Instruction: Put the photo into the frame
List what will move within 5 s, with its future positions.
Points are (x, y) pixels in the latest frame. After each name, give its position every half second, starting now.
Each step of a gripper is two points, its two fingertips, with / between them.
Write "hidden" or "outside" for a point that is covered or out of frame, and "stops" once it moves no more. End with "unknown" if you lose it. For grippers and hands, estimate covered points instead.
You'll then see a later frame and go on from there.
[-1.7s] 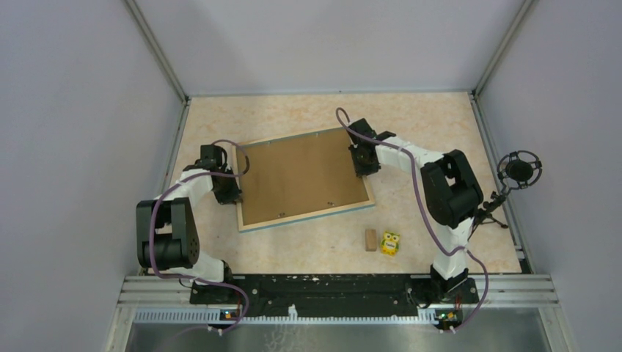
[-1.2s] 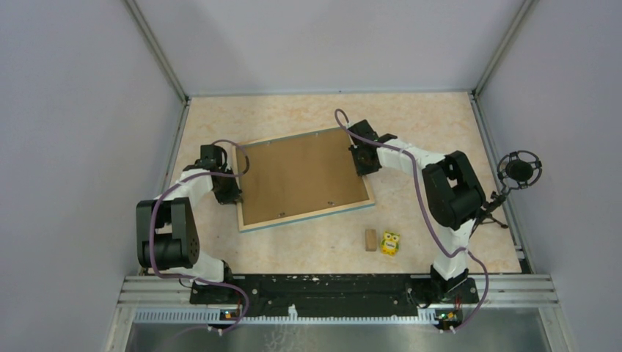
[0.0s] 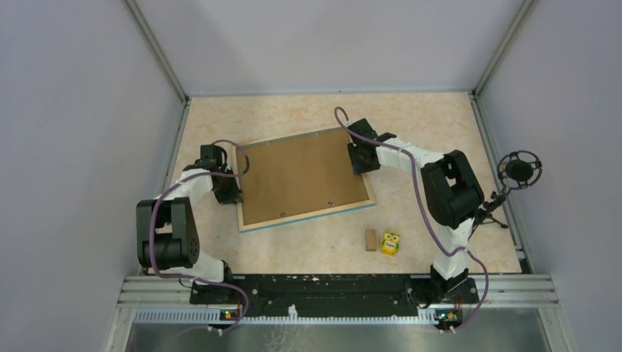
robot's left gripper: (240, 201)/(240, 201) (240, 201)/(240, 201) (240, 201)/(240, 201) (240, 201)/(240, 201) (241, 200)/(242, 200) (242, 201)/(245, 198) (245, 190)/(252, 186) (250, 186)/(258, 182) (256, 186)/(265, 181) (247, 187)/(259, 181) (243, 187)/(254, 181)
robot's right gripper: (359, 172)/(367, 170) (363, 169)/(363, 169) (357, 176)/(369, 174) (355, 194)/(375, 198) (347, 201)/(360, 213) (347, 198)/(359, 211) (349, 192)/(359, 203) (351, 194)/(352, 195) (350, 174)/(351, 175) (347, 159)/(348, 159) (348, 159)/(349, 158)

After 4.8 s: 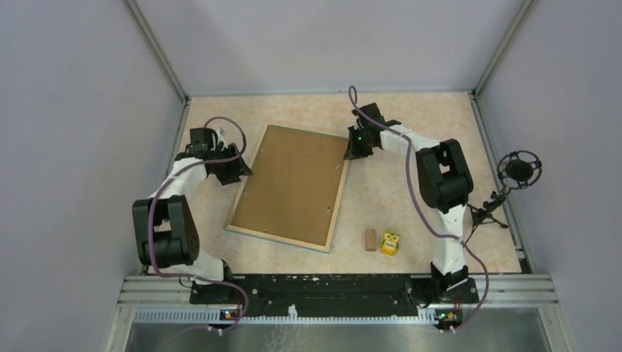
blue picture frame with brown backing: (294, 183) (294, 185) (295, 188) (302, 202) (304, 203) (310, 195) stops
robot's left gripper: (242, 179)/(252, 173) (247, 186)/(254, 182) (239, 184)/(259, 174) (247, 191)/(260, 183) (254, 193)/(257, 192) (260, 189)/(263, 188) stops
robot's right gripper: (348, 159)/(349, 159) (348, 159)/(349, 158) (348, 160)/(349, 160) (349, 166)/(350, 166) (348, 167)/(358, 167) (350, 173)/(365, 176) (346, 164)/(361, 166) (346, 167)/(357, 168) (353, 166)/(356, 166) (349, 168)/(361, 166) (348, 206)/(365, 201)

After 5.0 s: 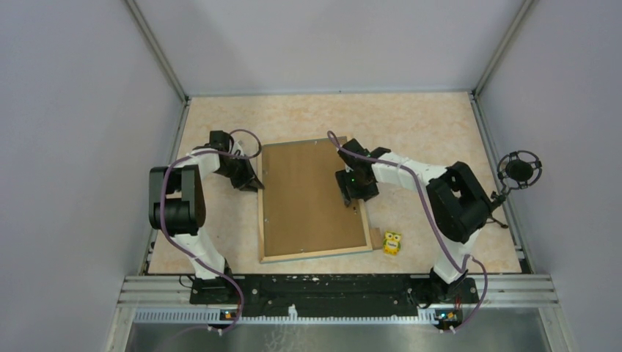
blue picture frame with brown backing: (310, 195) (310, 195) (310, 195) (310, 195) (309, 195) (308, 195) (309, 195) (310, 195) (311, 188) (313, 179) (313, 176)
robot's left gripper: (260, 189)/(262, 187) (260, 189)/(262, 187) (260, 189)/(262, 187) (260, 189)/(262, 187) (259, 189)/(262, 187) (258, 189)/(261, 186) (251, 180)/(263, 173) (254, 177)/(268, 171) (281, 171)/(296, 171) (314, 193)/(329, 202) (341, 215)/(358, 234)
robot's right gripper: (348, 204)/(364, 199) (355, 208)/(364, 206) (360, 207)/(363, 206) (358, 207)/(364, 206) (357, 206)/(363, 205) (355, 203)/(366, 202) (357, 199)/(368, 198) (361, 197)/(362, 197) (362, 194)/(363, 194) (359, 193)/(360, 193) (354, 196)/(355, 196)

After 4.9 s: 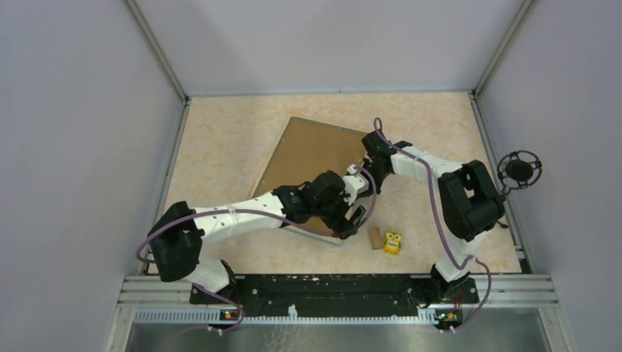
robot's left gripper: (339, 212)/(355, 230) (335, 212)/(352, 232) (329, 211)/(338, 223) (321, 215)/(337, 236) (317, 194)/(340, 210) (321, 206)/(341, 223) (323, 210)/(342, 227) (322, 217)/(342, 234) (333, 221)/(353, 242) (322, 214)/(336, 234) (320, 214)/(326, 226)
robot's right gripper: (354, 196)/(355, 196) (352, 195)/(353, 195) (350, 191)/(350, 192) (347, 185)/(348, 186) (342, 193)/(351, 198) (341, 194)/(350, 199) (341, 195)/(344, 197) stops

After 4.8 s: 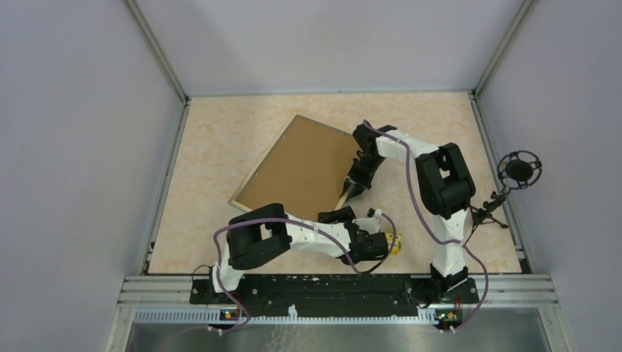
blue picture frame with brown backing: (302, 175) (304, 165) (309, 159) (335, 138) (320, 134) (314, 148) (312, 172) (311, 173) (306, 173) (282, 177) (252, 183)
robot's left gripper: (320, 213)/(328, 228) (318, 212)/(321, 218) (324, 194)/(328, 198) (329, 160)/(335, 165) (288, 132)/(293, 133) (274, 152)/(279, 151) (247, 190)/(247, 190) (255, 180)/(264, 178) (284, 171)/(294, 175) (272, 164)/(284, 168) (265, 160)/(278, 165)
robot's right gripper: (343, 198)/(346, 200) (339, 192)/(342, 194) (332, 154)/(354, 166) (395, 92)/(420, 98) (374, 118)/(401, 126) (357, 154)/(383, 160) (350, 179)/(375, 185) (352, 184)/(375, 189) (353, 172)/(366, 175) (305, 182)/(323, 187) (270, 197)/(288, 201)

